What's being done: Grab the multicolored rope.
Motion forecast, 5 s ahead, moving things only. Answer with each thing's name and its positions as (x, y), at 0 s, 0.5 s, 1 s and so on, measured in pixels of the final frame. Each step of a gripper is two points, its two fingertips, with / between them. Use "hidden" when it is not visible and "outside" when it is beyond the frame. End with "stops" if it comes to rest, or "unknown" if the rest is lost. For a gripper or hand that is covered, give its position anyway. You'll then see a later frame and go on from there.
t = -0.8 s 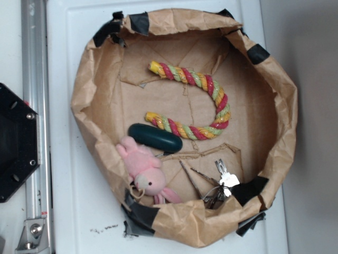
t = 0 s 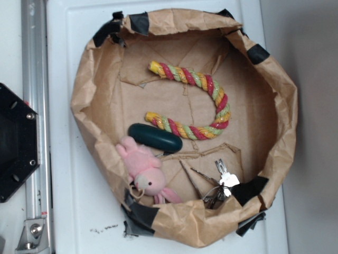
black robot gripper: outside outside outside (134, 104)/(183, 108) (145, 81)/(189, 92) (155, 59)/(195, 76) (156, 60)/(196, 77) (155, 67)/(195, 81) (158, 70)/(194, 83) (163, 69)/(190, 81) (166, 71)/(185, 79)

